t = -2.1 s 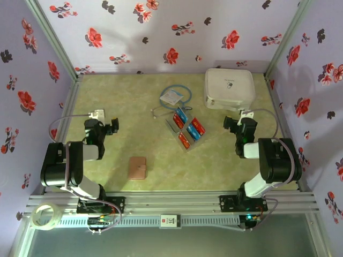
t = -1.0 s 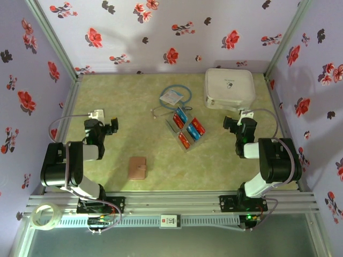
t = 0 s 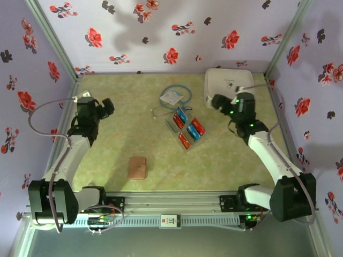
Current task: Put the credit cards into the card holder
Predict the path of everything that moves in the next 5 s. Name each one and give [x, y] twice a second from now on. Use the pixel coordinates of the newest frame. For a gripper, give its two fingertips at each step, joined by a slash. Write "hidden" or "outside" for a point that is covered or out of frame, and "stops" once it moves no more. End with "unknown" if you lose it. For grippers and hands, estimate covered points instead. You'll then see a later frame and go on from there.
brown leather card holder: [137, 168] [137, 168] [137, 168] [137, 168] [137, 168] [134, 167] [141, 151] [154, 130] [153, 129] [151, 127] [151, 126]
robot's left gripper: [88, 110]/[106, 102] [109, 136]/[125, 128] [110, 142]/[127, 134] [113, 143]/[129, 135] [115, 144]/[131, 137] [116, 145]/[132, 137] [118, 137]/[134, 130] [132, 121]/[142, 113] [142, 116]/[147, 109] [145, 121]/[149, 116] [149, 118]/[150, 117]
robot's right gripper: [217, 97]/[230, 103] [166, 142]/[177, 141] [153, 159]/[162, 159] [145, 166]/[152, 167] [142, 167]/[149, 168] [143, 167]/[144, 167] [150, 149]/[150, 149] [164, 128]/[164, 128] [162, 127]/[162, 127] [161, 126]/[161, 126] [160, 125]/[161, 126]

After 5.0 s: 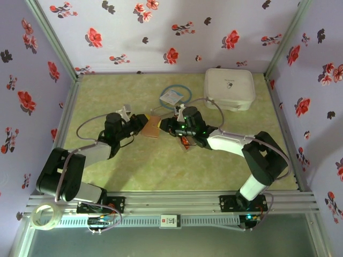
robot's left gripper: [149, 118]/[150, 117] [148, 120]/[149, 120] [145, 119]/[145, 119] [145, 120]/[145, 120] stops
robot's right gripper: [159, 125]/[162, 126] [162, 124]/[174, 125] [152, 129]/[165, 127] [149, 128]/[162, 126] [156, 129]/[166, 127] [168, 126]/[180, 125] [150, 129]/[161, 127] [150, 129]/[160, 128] [152, 135]/[163, 134] [148, 128]/[158, 127] [151, 130]/[159, 129]

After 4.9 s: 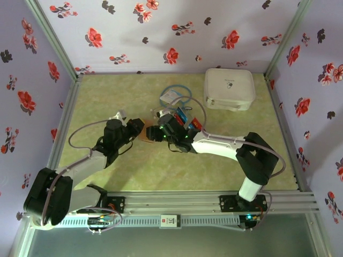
brown leather card holder: [147, 131] [146, 130] [146, 130] [146, 131] [146, 131] [148, 138] [146, 142] [148, 144] [151, 145] [154, 147] [155, 148]
robot's left gripper: [143, 121]/[144, 121] [143, 120]/[143, 119] [143, 121]/[143, 120] [143, 121]/[144, 120] [143, 123]/[144, 122] [141, 133]/[146, 129] [142, 138]/[148, 134] [139, 139]/[146, 135] [135, 143]/[144, 139] [136, 144]/[146, 142] [143, 142]/[146, 141]
robot's right gripper: [150, 130]/[158, 129] [166, 131]/[175, 130] [160, 128]/[170, 128] [159, 129]/[167, 130] [160, 130]/[160, 130] [155, 128]/[155, 128] [152, 130]/[152, 130] [161, 135]/[161, 135] [170, 139]/[170, 139] [175, 145]/[175, 145] [174, 146]/[176, 147]

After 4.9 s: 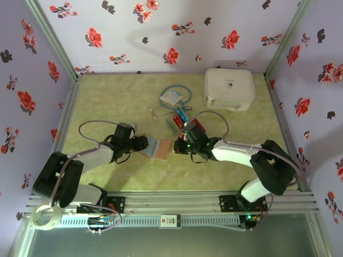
brown leather card holder: [155, 148] [154, 147] [150, 147] [147, 148] [150, 147] [155, 145] stops
clear stand with red and blue cards: [185, 129] [185, 129] [185, 129] [185, 128] [190, 123] [194, 118] stops
robot's left gripper: [139, 143]/[147, 142] [145, 141]/[146, 141] [134, 143]/[135, 143] [134, 143]/[135, 143] [137, 142]/[137, 142] [143, 139]/[143, 139] [144, 140]/[148, 139] [146, 137]/[148, 136] [147, 136]/[147, 136] [151, 133]/[151, 133] [147, 135]/[147, 135]
robot's right gripper: [175, 146]/[175, 146] [170, 141]/[177, 142] [168, 138]/[173, 138] [170, 142]/[174, 142] [181, 134]/[184, 134] [174, 131]/[179, 130] [167, 145]/[170, 145] stops

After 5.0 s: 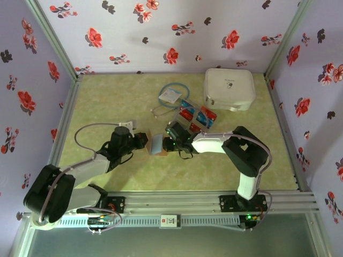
robot's left gripper: [147, 135]/[147, 135] [145, 137]/[145, 137] [139, 142]/[145, 140] [135, 144]/[142, 143] [135, 143]/[144, 143] [142, 133]/[152, 133] [149, 141]/[156, 140] [148, 148]/[154, 147] [148, 147]/[154, 146] [148, 146]/[156, 145] [149, 146]/[157, 146]
robot's right gripper: [166, 144]/[170, 144] [168, 137]/[172, 136] [164, 146]/[168, 145] [165, 146]/[168, 145] [165, 146]/[168, 145] [170, 142]/[173, 142] [172, 139]/[175, 138] [168, 140]/[172, 140] [167, 140]/[170, 140] [165, 141]/[169, 141] [162, 140]/[166, 140]

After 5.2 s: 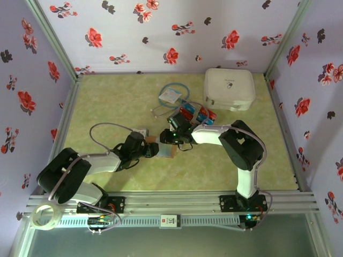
robot's right gripper: [162, 140]/[166, 140] [160, 139]/[166, 139] [159, 135]/[169, 136] [166, 138]/[172, 139] [170, 138]/[172, 139] [171, 140]/[172, 140] [169, 138]/[170, 138] [167, 140]/[168, 140] [164, 141]/[165, 141] [161, 138]/[167, 139] [163, 134]/[172, 135]

